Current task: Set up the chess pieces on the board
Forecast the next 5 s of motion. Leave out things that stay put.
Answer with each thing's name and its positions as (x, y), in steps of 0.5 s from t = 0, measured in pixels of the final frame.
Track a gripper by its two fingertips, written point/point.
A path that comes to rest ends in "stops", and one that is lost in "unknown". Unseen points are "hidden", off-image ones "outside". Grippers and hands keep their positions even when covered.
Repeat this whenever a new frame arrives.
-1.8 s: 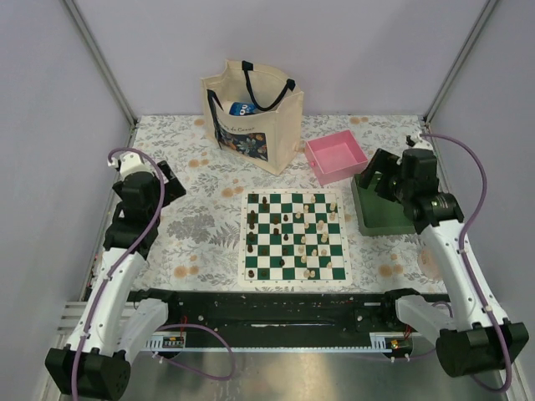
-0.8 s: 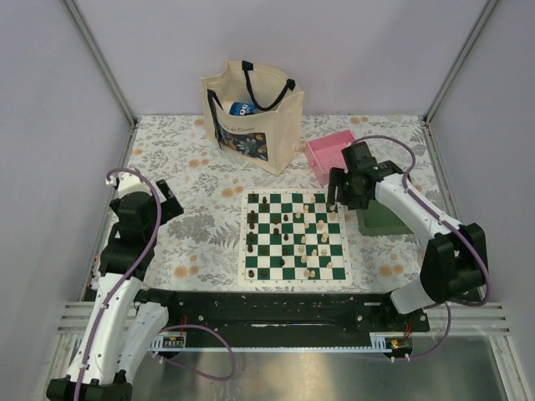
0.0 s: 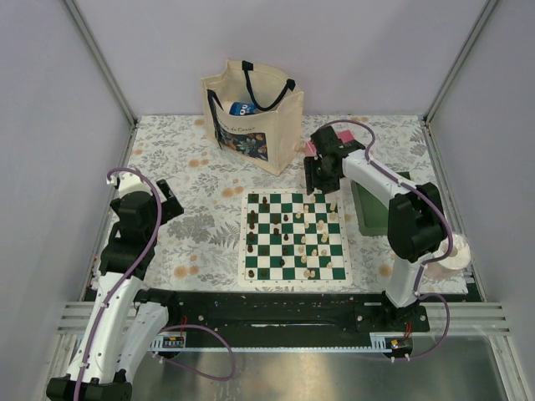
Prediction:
white chess rook: (306, 208) (306, 208) (306, 208) (306, 207) (307, 203) (310, 198) (331, 192) (332, 195) (332, 196) (332, 197) hidden
robot's right gripper: (308, 194)/(322, 193) (299, 202)/(313, 200) (300, 204)/(313, 203) (301, 206)/(311, 205) (304, 206)/(308, 206) (309, 193)/(312, 193) (332, 187)/(334, 188) (330, 193)/(333, 193) (331, 192)/(334, 192) (328, 193)/(336, 194) (325, 178)/(340, 180)

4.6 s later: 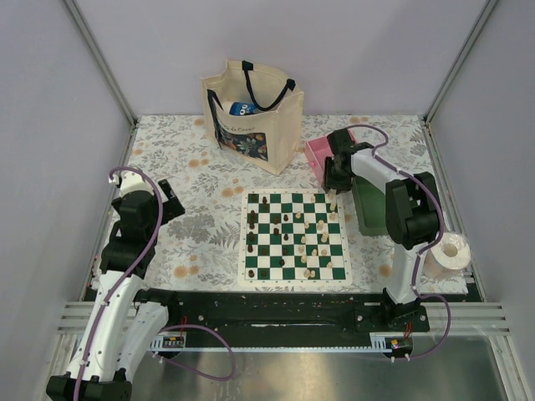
white chess pawn: (298, 215) (298, 215) (298, 215) (298, 215) (298, 215) (298, 215) (299, 214) (299, 214) (306, 210) (317, 206) (320, 207)
robot's right gripper: (328, 191)/(337, 192) (320, 182)/(335, 183) (297, 207)/(309, 207) (295, 209)/(304, 209) (295, 210)/(302, 210) (295, 211)/(303, 210) (296, 211)/(302, 211) (299, 211)/(301, 211) (304, 207)/(306, 207) (320, 202)/(322, 202) (320, 203)/(322, 203)

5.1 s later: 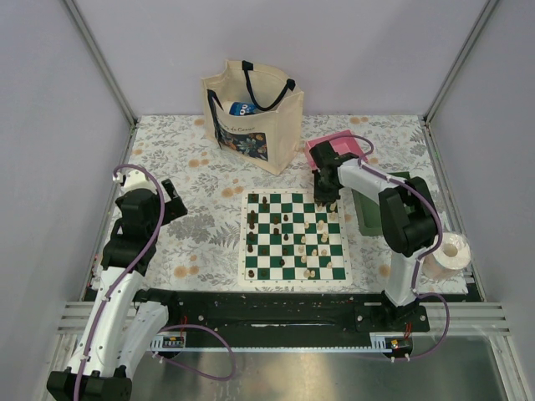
robot's right gripper: (320, 204)/(323, 205) (316, 199)/(324, 200) (311, 192)/(320, 192) (312, 195)/(317, 195) (312, 195)/(318, 195) (311, 195)/(318, 195) (312, 196)/(318, 196) (313, 198)/(316, 198) (317, 197)/(320, 197) stops

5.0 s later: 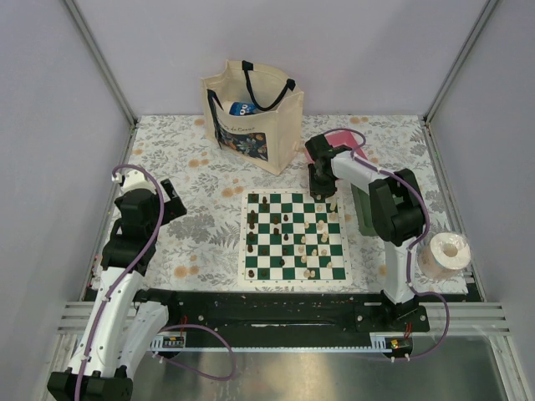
tall white chess piece: (320, 225) (320, 225) (320, 225) (320, 225) (320, 225) (320, 225) (320, 225) (320, 225) (325, 225) (329, 225) (334, 226)
robot's right gripper: (316, 198)/(323, 197) (319, 188)/(330, 188) (316, 212)/(327, 212) (314, 219)/(325, 219) (316, 222)/(323, 222) (318, 222)/(322, 221) (316, 222)/(324, 221) (317, 223)/(324, 223) (320, 222)/(324, 222) (326, 220)/(330, 220) (334, 224)/(338, 224)

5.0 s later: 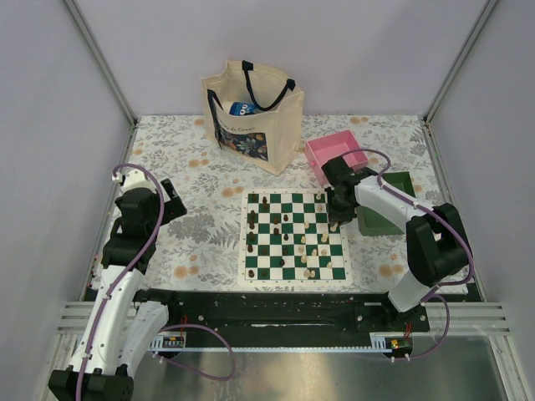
tall white chess piece: (324, 237) (324, 237) (324, 237) (324, 237) (324, 237) (324, 237) (324, 237) (324, 237) (331, 236) (334, 238) (335, 237)
robot's right gripper: (334, 224)/(338, 224) (335, 223)/(339, 223) (334, 223)/(339, 223) (331, 215)/(341, 216) (316, 230)/(329, 229) (318, 234)/(330, 233) (321, 235)/(328, 234) (323, 235)/(327, 234) (329, 232)/(334, 232) (332, 235)/(337, 235) (333, 234)/(340, 234)

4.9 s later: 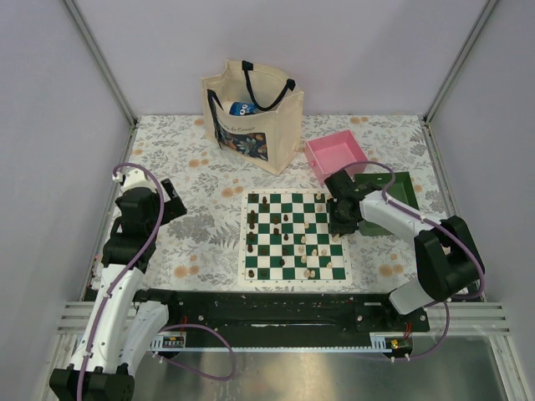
robot's right gripper: (334, 234)/(339, 234) (331, 232)/(343, 232) (310, 235)/(323, 234) (295, 252)/(308, 250) (297, 251)/(309, 248) (301, 269)/(312, 266) (303, 273)/(312, 270) (302, 272)/(309, 269) (304, 271)/(307, 270) (301, 271)/(304, 270) (297, 270)/(300, 269)

